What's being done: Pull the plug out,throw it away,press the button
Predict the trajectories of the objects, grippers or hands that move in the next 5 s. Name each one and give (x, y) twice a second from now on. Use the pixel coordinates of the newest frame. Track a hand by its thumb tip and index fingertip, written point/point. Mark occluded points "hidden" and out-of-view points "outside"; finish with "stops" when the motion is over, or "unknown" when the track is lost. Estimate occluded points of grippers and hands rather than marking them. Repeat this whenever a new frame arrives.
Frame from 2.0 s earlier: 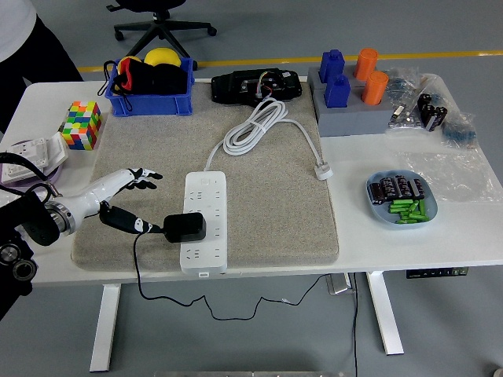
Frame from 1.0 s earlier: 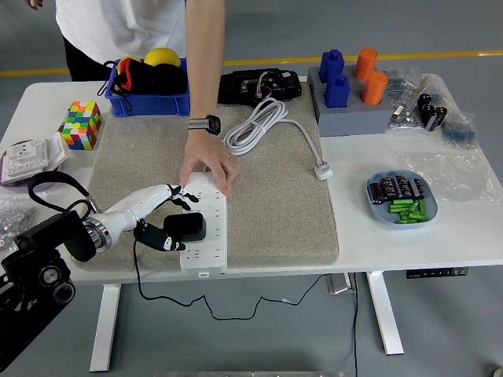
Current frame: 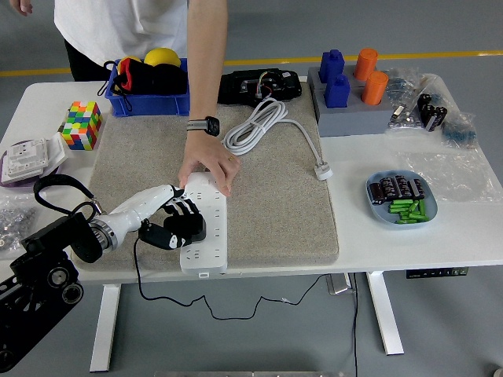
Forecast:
black power adapter plug: (185, 227) (185, 223) (176, 205) (159, 188) (149, 191) (139, 194) (138, 194) (138, 194) hidden hidden hidden
white and black robot hand: (186, 243)/(198, 213) (186, 238)/(197, 208) (178, 218)/(187, 189) (162, 199)/(168, 168) (153, 196)/(156, 163) (158, 189)/(153, 145) (198, 179)/(202, 142) (203, 173)/(213, 167) (196, 173)/(208, 178) (195, 177)/(207, 182) (195, 173)/(209, 178)
human hand with wristwatch on the right: (182, 188)/(229, 196) (180, 188)/(228, 195) (180, 186)/(229, 195) (185, 181)/(229, 191) (195, 171)/(229, 183) (200, 167)/(229, 180) stops
human hand on the left: (31, 12)/(25, 15) (34, 16)/(30, 19) (38, 21)/(34, 25) (42, 22)/(39, 27) (44, 23)/(43, 30) (51, 24)/(50, 31) (55, 27)/(53, 33) (57, 29)/(55, 35) (58, 29)/(56, 36) (57, 30)/(55, 36) (54, 30)/(52, 36)

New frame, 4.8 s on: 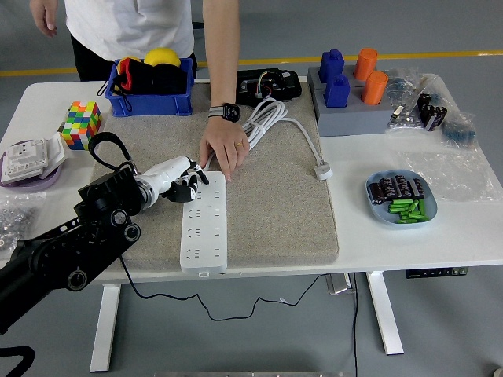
white and black robot hand: (194, 177)/(207, 183) (197, 166)/(210, 171) (180, 145)/(194, 145) (137, 134)/(145, 122) (104, 154)/(103, 128) (94, 155)/(90, 129) (92, 156)/(88, 129) stops
human hand with wristwatch on the right: (201, 167)/(229, 181) (201, 167)/(229, 180) (200, 154)/(229, 165) (168, 88)/(189, 92) outside outside outside outside outside outside outside
human hand on the left: (53, 30)/(51, 36) (55, 30)/(54, 37) (47, 31)/(48, 38) (34, 34)/(38, 40) outside outside outside outside outside outside outside

